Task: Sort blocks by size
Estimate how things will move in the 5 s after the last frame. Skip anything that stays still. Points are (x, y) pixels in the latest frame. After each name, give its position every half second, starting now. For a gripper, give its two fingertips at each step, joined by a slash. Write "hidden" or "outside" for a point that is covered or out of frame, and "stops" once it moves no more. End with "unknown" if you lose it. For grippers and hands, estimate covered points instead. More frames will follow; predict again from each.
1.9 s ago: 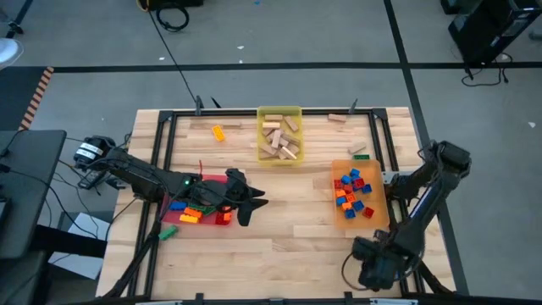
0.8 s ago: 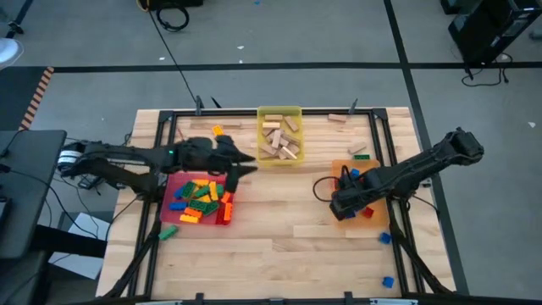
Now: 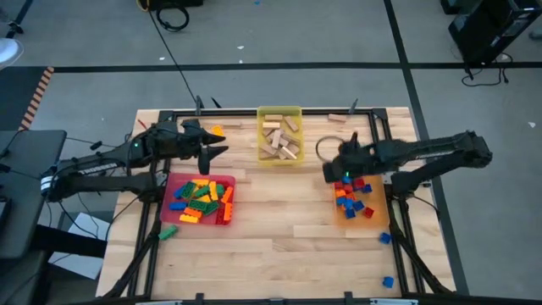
green toy brick: hidden hidden (361, 156) (360, 155) (355, 151) (345, 147) (344, 147) hidden (273, 147) (252, 157) (228, 180)
robot's left gripper: (226, 139)/(229, 147) (224, 132)/(228, 140) (220, 125)/(225, 132) (219, 122)/(223, 129) (216, 118)/(221, 124) (214, 115)/(219, 122) (213, 115)/(219, 121) (214, 112)/(219, 118) (214, 112)/(220, 118) (214, 112)/(220, 119) (219, 120)/(223, 128)
robot's right gripper: (333, 174)/(344, 172) (344, 141)/(357, 141) (346, 145)/(365, 143) (356, 159)/(374, 158) (348, 152)/(364, 151) (338, 148)/(349, 149) (336, 145)/(347, 146) (321, 135)/(331, 134) (281, 141)/(287, 135) (242, 164)/(245, 152) (222, 190)/(223, 177)

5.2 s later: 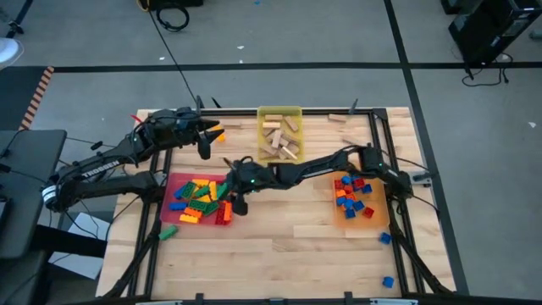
green toy brick: (222, 191) (219, 197) (215, 202) stops
robot's right gripper: (219, 199)/(220, 186) (219, 206)/(219, 192) (220, 209)/(221, 191) (224, 193)/(226, 178) (257, 173)/(257, 173) (300, 159)/(300, 159) (321, 144)/(321, 143) (325, 140)/(325, 139) stops

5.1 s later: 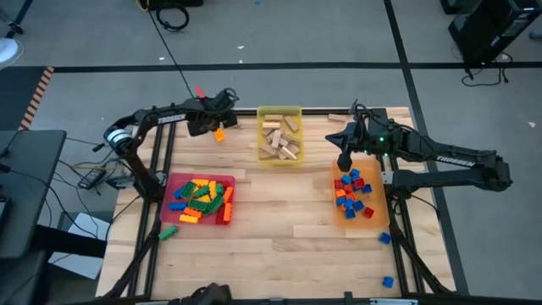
yellow toy brick: (218, 133) (218, 130) (218, 128) (218, 126) hidden hidden hidden (202, 188) stops
robot's left gripper: (210, 127)/(223, 123) (214, 138)/(227, 135) (217, 137)/(224, 136) (221, 126)/(228, 129) (217, 159)/(222, 165) (196, 187)/(202, 193) (192, 189)/(202, 197) (180, 212)/(192, 219) (163, 235)/(175, 242) (165, 233)/(176, 242) (162, 230)/(172, 239)

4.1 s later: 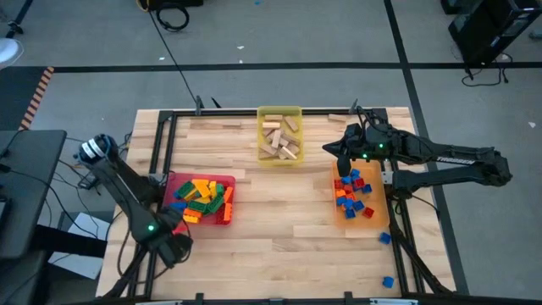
robot's left gripper: (162, 235)/(174, 242) (163, 230)/(174, 239) (163, 231)/(173, 240) (173, 248)/(181, 256) (180, 256)/(183, 259) (178, 255)/(185, 258) (176, 253)/(187, 257) (184, 251)/(200, 253) (185, 248)/(201, 248) (181, 241)/(197, 241) (176, 235)/(191, 236)
robot's right gripper: (322, 148)/(322, 147) (322, 148)/(322, 147) (322, 148)/(322, 147) (322, 148)/(322, 147) (322, 148)/(322, 147) (322, 148)/(322, 147) (314, 155)/(314, 154) (314, 147)/(314, 147) (313, 157)/(313, 156) stops

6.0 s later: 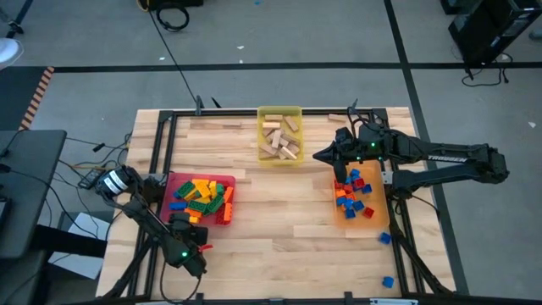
robot's left gripper: (173, 229)/(188, 230) (189, 241)/(204, 245) (189, 239)/(202, 248) (175, 237)/(186, 248) (178, 238)/(188, 249) (190, 251)/(200, 263) (196, 254)/(204, 268) (196, 255)/(202, 268) (200, 257)/(203, 264) (212, 228)/(217, 235) (195, 194)/(202, 199)

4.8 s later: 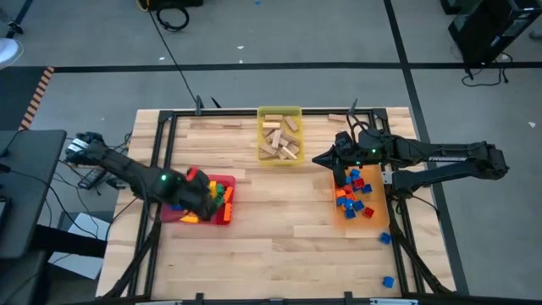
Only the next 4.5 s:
robot's left gripper: (202, 197)/(207, 202) (194, 192)/(203, 197) (205, 193)/(215, 199) (208, 183)/(217, 191) (211, 154)/(217, 164) (220, 151)/(225, 161) stops
robot's right gripper: (312, 161)/(312, 161) (312, 161)/(312, 160) (311, 157)/(311, 156) (329, 149)/(329, 149) (340, 197)/(340, 197) (381, 251)/(381, 251) (386, 277)/(393, 270) (384, 297)/(392, 277) (385, 293)/(389, 274) (387, 299)/(391, 281)

